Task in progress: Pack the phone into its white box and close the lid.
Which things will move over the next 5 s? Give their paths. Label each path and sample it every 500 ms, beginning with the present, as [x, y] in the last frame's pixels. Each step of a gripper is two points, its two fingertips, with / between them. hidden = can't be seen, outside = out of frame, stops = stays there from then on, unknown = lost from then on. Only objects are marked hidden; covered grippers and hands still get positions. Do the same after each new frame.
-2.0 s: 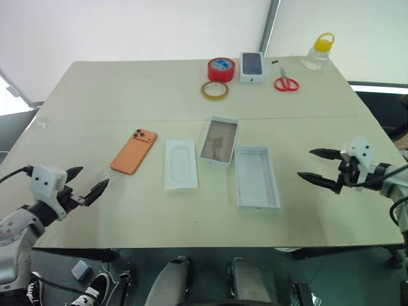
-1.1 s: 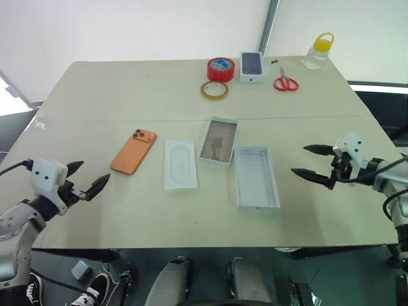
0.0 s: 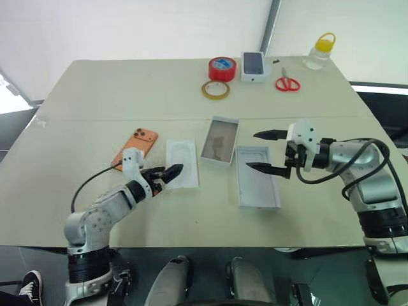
white insert tray: [181, 164] [183, 164] [186, 164] [170, 155] [162, 147] [170, 144] [180, 144] [200, 158] [198, 163] stops
white box base with brown interior: [219, 142] [219, 142] [219, 142] [217, 142] [218, 141] [207, 154] [198, 164] stops
left gripper: [166, 168]/[183, 164] [174, 168]/[179, 165] [174, 169]/[176, 166] [158, 159]/[160, 156] [150, 152]/[152, 149] [158, 149]/[160, 146] [168, 149]/[169, 147] [188, 161]/[190, 159] [187, 163]/[189, 161] [163, 159]/[179, 158] [134, 153]/[152, 163]
right gripper: [253, 135]/[245, 163] [253, 134]/[245, 162] [252, 133]/[244, 161] [224, 142]/[215, 168] [214, 155]/[211, 166] [204, 168]/[201, 182] [200, 170]/[196, 194] [240, 155]/[235, 173] [242, 151]/[235, 170] [223, 149]/[217, 161] [193, 168]/[193, 170]

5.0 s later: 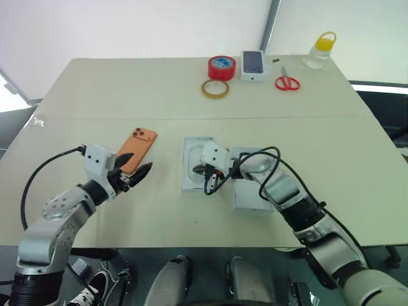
orange smartphone: [133, 151] [133, 151] [131, 151] [129, 152] [140, 155] [136, 156] [138, 156] [140, 152] [138, 153] [140, 150] [130, 154]
white insert tray: [198, 164] [197, 164] [196, 164] [194, 164] [194, 164] [190, 164] stops
white box base with brown interior: [198, 164] [198, 164] [196, 164] [194, 165] [194, 165] [190, 166] stops
white box lid with orange phone picture: [251, 178] [251, 178] [249, 178] [247, 177] [247, 177] [242, 176] stops
left gripper: [134, 153]/[152, 163] [136, 153]/[155, 162] [95, 143]/[114, 143] [116, 158]/[127, 157] [129, 165]/[140, 164] [127, 158]/[136, 156] [132, 159]/[140, 157] [140, 160]/[145, 157] [141, 161]/[144, 159] [142, 159]/[145, 157] [135, 162]/[137, 159]
right gripper: [193, 168]/[193, 170] [191, 166]/[191, 168] [173, 140]/[173, 142] [163, 148]/[163, 150] [160, 156]/[159, 159] [149, 161]/[148, 163] [147, 164]/[146, 167] [147, 165]/[147, 168] [147, 166]/[146, 168] [149, 166]/[148, 168] [150, 143]/[150, 145]

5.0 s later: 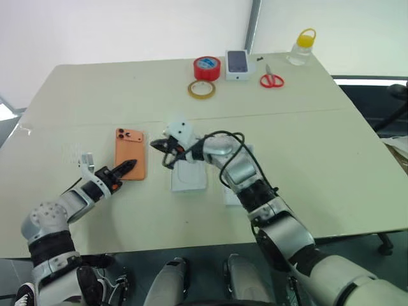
orange smartphone: [130, 154] [122, 149] [135, 147] [140, 140] [155, 132] [172, 137] [181, 145] [186, 148] [186, 150] [186, 150] [191, 153]
white insert tray: [188, 164] [189, 164] [192, 164] [188, 157] [184, 151] [185, 152] [186, 152] [186, 152] [186, 152] [186, 152] hidden
white box base with brown interior: [188, 166] [189, 166] [192, 165] [188, 159] [184, 152] [185, 152] [186, 152] [186, 152] [186, 152] [186, 152] [191, 154]
white box lid with orange phone picture: [240, 176] [241, 176] [245, 177] [246, 177] [247, 177] [249, 177] [250, 178] stops
left gripper: [135, 162]/[137, 159] [129, 156]/[131, 154] [140, 155]/[142, 152] [146, 148]/[148, 146] [161, 141]/[163, 138] [177, 145]/[179, 143] [183, 150]/[187, 146] [174, 148]/[186, 141] [143, 141]/[163, 140] [157, 145]/[159, 147] [173, 154]/[175, 157]
right gripper: [150, 143]/[150, 145] [184, 176]/[184, 190] [187, 182]/[187, 196] [183, 181]/[183, 184] [181, 163]/[179, 176] [196, 147]/[192, 173] [214, 140]/[208, 163] [213, 139]/[206, 162] [210, 138]/[204, 161] [207, 147]/[207, 149] [206, 164]/[205, 166]

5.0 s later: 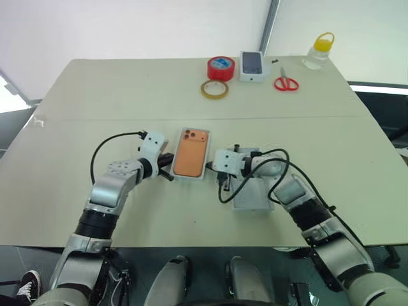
orange smartphone: [191, 153] [203, 159] [223, 164] [243, 167] [251, 170] [249, 171] stops
white box base with brown interior: [191, 154] [203, 160] [223, 165] [243, 169] [252, 172] [249, 173] stops
white box lid with orange phone picture: [252, 180] [262, 181] [280, 185] [300, 188] [308, 189] [306, 188] [306, 186] [313, 185] stops
left gripper: [173, 154]/[175, 157] [184, 161]/[186, 164] [204, 165]/[206, 168] [224, 169]/[225, 171] [232, 172]/[233, 174] [228, 173]/[230, 175] [220, 166]/[221, 168] [197, 156]/[201, 162] [177, 148]/[191, 169] [176, 141]/[189, 167] [178, 154]/[189, 182]
right gripper: [206, 164]/[205, 166] [219, 167]/[219, 170] [240, 173]/[239, 176] [261, 174]/[261, 177] [270, 178]/[270, 180] [267, 176]/[267, 179] [266, 173]/[266, 176] [277, 160]/[274, 167] [293, 142]/[278, 164] [301, 158]/[284, 167] [296, 172]/[276, 186]

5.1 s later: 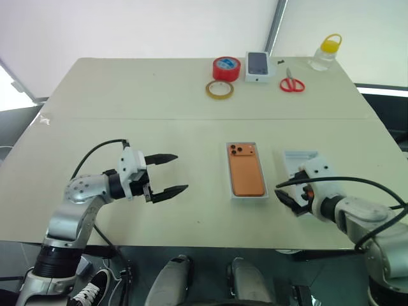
white box lid with orange phone picture: [312, 184] [311, 184] [308, 182] [307, 182] [309, 182] [309, 182] [304, 178] [279, 137] [246, 106] [214, 143] [202, 163]
left gripper: [178, 156]/[189, 185] [180, 155]/[191, 185] [182, 156]/[193, 185] [182, 158]/[193, 187] [186, 158]/[198, 187] [187, 158]/[199, 186] [187, 157]/[200, 185] [186, 153]/[199, 181] [182, 147]/[197, 173] [172, 140]/[189, 159] [182, 148]/[192, 158]
right gripper: [295, 175]/[275, 190] [293, 170]/[273, 182] [291, 164]/[270, 181] [290, 169]/[270, 184] [291, 170]/[271, 184] [291, 178]/[272, 190] [285, 188]/[281, 191] [262, 146]/[259, 146] [236, 115]/[233, 112] [211, 150]/[208, 147] [199, 167]/[197, 164]

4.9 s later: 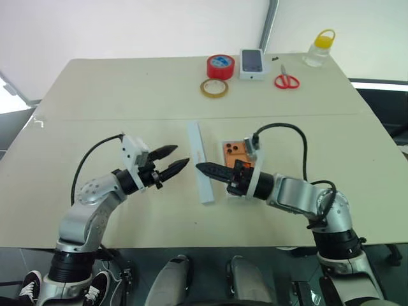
white box lid with orange phone picture: [201, 163] [207, 164] [220, 163] [233, 167] [235, 167] [235, 167] [240, 167] [243, 167] [247, 167] [250, 167] [252, 166]
left gripper: [178, 146]/[190, 158] [198, 158]/[200, 160] [212, 154]/[214, 156] [222, 154]/[224, 156] [199, 162]/[201, 164] [211, 165]/[213, 167] [217, 165]/[219, 167] [221, 163]/[222, 165] [224, 163]/[226, 165] [227, 162]/[229, 163] [229, 161]/[231, 162]
right gripper: [198, 168]/[196, 165] [204, 162]/[201, 159] [233, 152]/[224, 149] [274, 140]/[261, 144] [259, 150]/[257, 151] [255, 156]/[254, 157] [257, 156]/[256, 158] [261, 156]/[259, 158] [264, 156]/[263, 158] [267, 156]/[265, 158] [270, 157]/[268, 159]

